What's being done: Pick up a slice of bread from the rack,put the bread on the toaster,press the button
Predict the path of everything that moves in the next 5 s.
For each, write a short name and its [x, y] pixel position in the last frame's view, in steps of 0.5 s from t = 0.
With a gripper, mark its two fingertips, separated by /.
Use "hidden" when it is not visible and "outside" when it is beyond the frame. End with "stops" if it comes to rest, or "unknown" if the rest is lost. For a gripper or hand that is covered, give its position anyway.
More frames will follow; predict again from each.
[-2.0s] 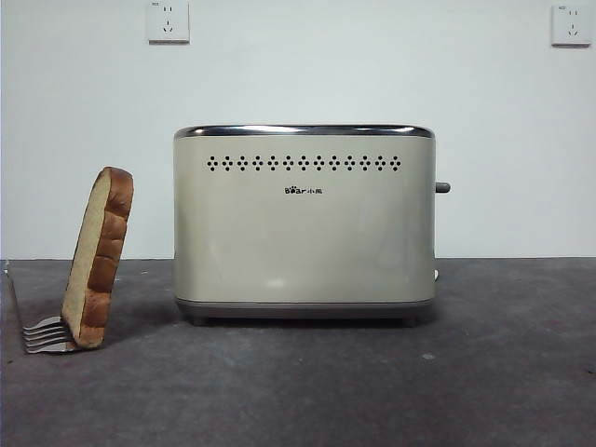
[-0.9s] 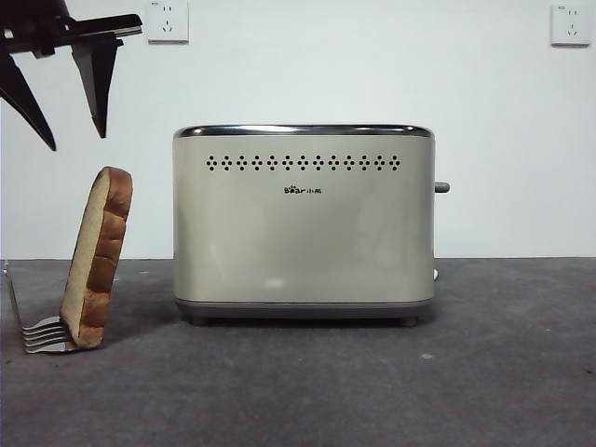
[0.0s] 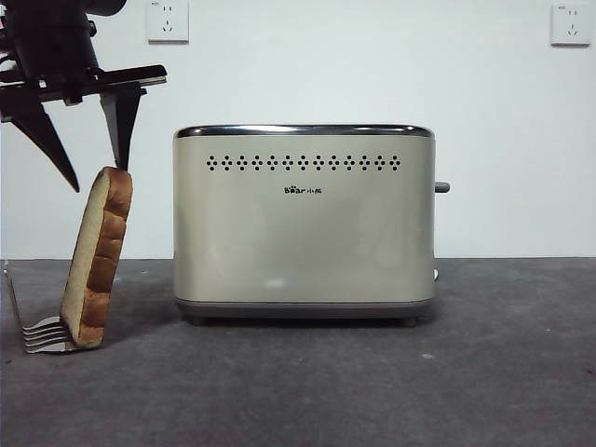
slice of bread: [97, 258] [94, 258] [97, 257] [77, 253] [48, 244] [105, 75] [177, 3] [256, 16] [278, 53] [280, 81] [290, 107]
left gripper: [78, 192]/[124, 179] [49, 200]/[120, 187] [22, 204]/[135, 191] [19, 203]/[87, 191] [42, 182]/[60, 183] [72, 58]/[90, 63] outside outside outside [278, 39]/[280, 35] [296, 74]/[298, 70]

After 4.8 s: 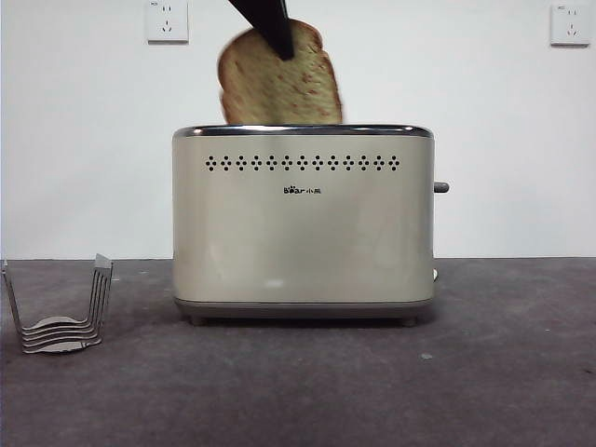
slice of bread: [282, 93] [299, 124] [306, 134] [312, 142] [312, 142] [312, 142] [312, 145] [312, 160] [312, 187] stops
grey toaster lever: [442, 188] [442, 188] [442, 189] [442, 190] [442, 190] [442, 190] [442, 192] [442, 207] [441, 237] stops
left gripper: [288, 60]/[290, 56] [306, 91]/[308, 88] outside outside outside outside outside outside outside outside outside
right gripper: outside outside outside outside [510, 68]/[512, 73] [440, 136]/[442, 140] [435, 179]/[437, 184] [433, 195]/[436, 200] [430, 225]/[433, 230] [431, 228]/[434, 233] [432, 230]/[435, 235]

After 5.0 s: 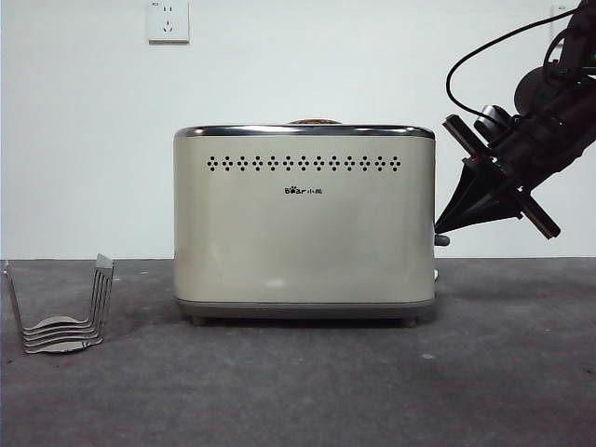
slice of bread: [312, 188] [312, 191] [312, 191] [312, 164] [312, 144] stops
grey toaster lever: [441, 240] [441, 242] [441, 242] [442, 213] [442, 192] stops
right gripper: [432, 230]/[435, 235] [429, 229]/[432, 234] [429, 228]/[432, 233] [474, 123]/[477, 127] [505, 48]/[508, 52] outside outside outside outside outside outside

